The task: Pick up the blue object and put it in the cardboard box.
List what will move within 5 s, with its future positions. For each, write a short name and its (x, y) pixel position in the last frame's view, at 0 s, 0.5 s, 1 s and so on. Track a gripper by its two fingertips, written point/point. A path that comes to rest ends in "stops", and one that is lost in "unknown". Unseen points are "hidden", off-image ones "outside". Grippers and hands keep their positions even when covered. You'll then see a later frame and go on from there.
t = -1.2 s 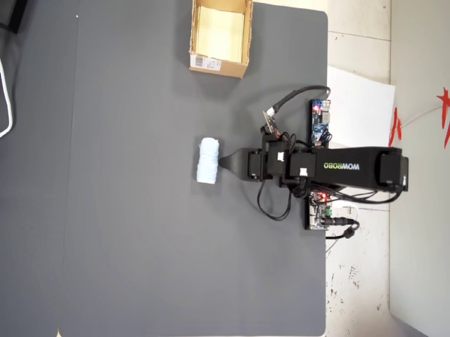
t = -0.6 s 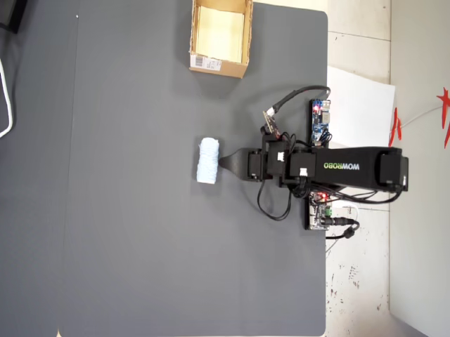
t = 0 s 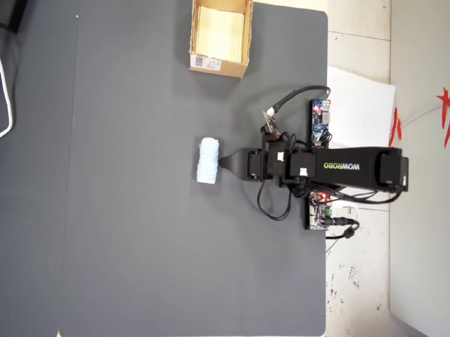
light blue spool of twine: (207, 161) (207, 161) (207, 161) (207, 160) (207, 153) (195, 119) (208, 49) (216, 26) (212, 34) stops
black robot gripper: (219, 162)/(221, 163) (217, 161)/(226, 162) (206, 161)/(228, 162) (196, 160)/(221, 161) (195, 151)/(215, 154) (184, 114)/(202, 122) (203, 34)/(212, 59) (214, 8)/(218, 40) (207, 56)/(211, 78) (207, 132)/(212, 138) (217, 161)/(220, 161)

